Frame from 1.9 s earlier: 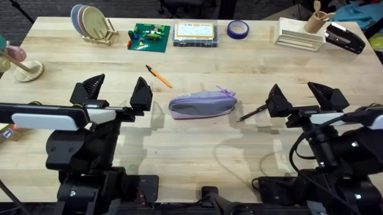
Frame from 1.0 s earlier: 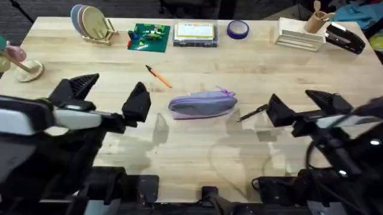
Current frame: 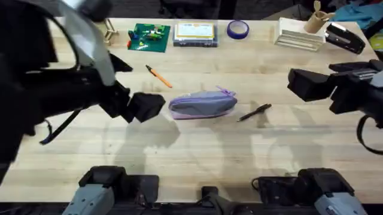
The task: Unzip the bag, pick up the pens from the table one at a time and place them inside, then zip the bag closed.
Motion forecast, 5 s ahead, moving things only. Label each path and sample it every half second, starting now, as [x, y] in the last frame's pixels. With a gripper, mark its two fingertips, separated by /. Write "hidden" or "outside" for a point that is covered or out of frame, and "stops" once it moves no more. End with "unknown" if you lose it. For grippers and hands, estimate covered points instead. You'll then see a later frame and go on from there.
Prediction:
robot's left gripper: [133, 68]/[161, 91] [160, 73]/[168, 106] [167, 79]/[171, 109] [173, 82]/[177, 108] [180, 88]/[182, 111] [183, 100]/[183, 100] stops
robot's right gripper: [295, 66]/[332, 62] [294, 66]/[332, 62] [295, 65]/[333, 61] [295, 65]/[333, 61] [295, 65]/[333, 61] [291, 65]/[328, 60] [256, 68]/[281, 64] [230, 79]/[251, 78] [214, 85]/[234, 82] [217, 91]/[221, 90] [218, 87]/[218, 87]

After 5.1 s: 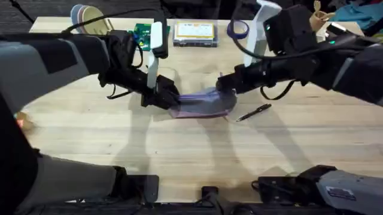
robot's left gripper: [183, 100]/[183, 100] [182, 100]/[182, 100] [180, 100]/[180, 100] [178, 100]/[178, 100] [181, 99]/[181, 99] [181, 99]/[181, 99] [179, 99]/[179, 99] [180, 98]/[180, 98] [182, 98]/[182, 98] [184, 86]/[186, 110] [183, 84]/[185, 107]
robot's right gripper: [218, 84]/[218, 84] [205, 78]/[205, 78] [177, 87]/[177, 87] [167, 88]/[167, 88] [189, 84]/[189, 84] [171, 91]/[171, 91] [165, 86]/[165, 86] [163, 84]/[164, 83] [160, 100]/[183, 82] [182, 84]/[206, 68] [192, 101]/[211, 79]

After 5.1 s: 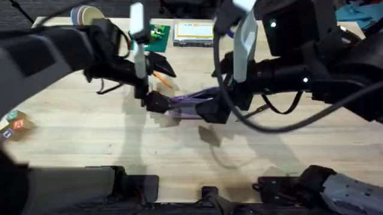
robot's left gripper: [177, 76]/[181, 100] [159, 68]/[167, 96] [156, 66]/[164, 95] stops
robot's right gripper: [196, 102]/[211, 74] [206, 93]/[216, 58] [206, 89]/[211, 70] [210, 88]/[210, 88] [203, 95]/[203, 95] [197, 105]/[197, 105] [196, 118]/[199, 92] [203, 118]/[206, 87] [237, 122]/[245, 84] [268, 114]/[282, 80] [264, 118]/[269, 88]

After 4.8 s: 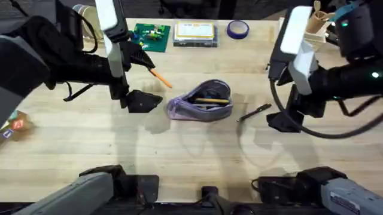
black pen: [254, 112] [254, 112] [254, 112] [254, 112] [254, 112] [253, 110] [252, 107] [259, 108] [259, 98] [234, 98] [204, 101]
robot's right gripper: [267, 114]/[276, 84] [264, 122]/[261, 93] [257, 123]/[248, 99] [254, 122]/[246, 99] [255, 123]/[247, 101] [251, 113]/[248, 106] [248, 108]/[248, 108] [254, 114]/[254, 114] [260, 94]/[260, 94] [229, 97]/[229, 97] [206, 98]/[206, 98]

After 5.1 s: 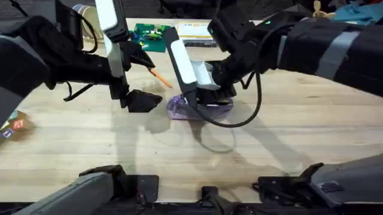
robot's left gripper: [155, 66]/[164, 95] [155, 66]/[164, 94] [155, 66]/[164, 94] [155, 66]/[164, 94] [144, 50]/[162, 71] [130, 56]/[154, 52] [131, 59]/[152, 43] [136, 66]/[158, 47] [145, 74]/[164, 55] [148, 86]/[167, 72] [154, 82]/[160, 77]
robot's right gripper: [199, 97]/[199, 96] [198, 115]/[189, 91] [200, 116]/[189, 89] [201, 105]/[194, 72] [204, 92]/[212, 54] [205, 90]/[215, 52] [208, 95]/[218, 59] [211, 100]/[220, 65] [216, 103]/[225, 67] [217, 105]/[228, 69] [217, 105]/[228, 69]

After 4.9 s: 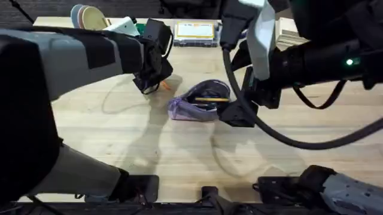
orange pen: [159, 77] [157, 78] [156, 78] hidden [247, 54] [238, 85] hidden hidden hidden [205, 103] [205, 103]
robot's left gripper: [152, 83]/[162, 76] [155, 80]/[157, 79] [155, 79]/[155, 79] [170, 47]/[170, 47] [229, 46]/[229, 46] [232, 85]/[232, 85] [208, 102]/[208, 102] [196, 95]/[202, 106] [194, 88]/[207, 111] [167, 69]/[188, 93] [142, 70]/[167, 91]
robot's right gripper: [217, 105]/[228, 69] [216, 105]/[228, 69] [217, 105]/[228, 70] [239, 117]/[254, 76] [255, 123]/[272, 76] [255, 123]/[272, 77] [255, 123]/[272, 77] [255, 123]/[272, 77] [255, 123]/[272, 77] [256, 120]/[275, 75] [258, 118]/[278, 73]

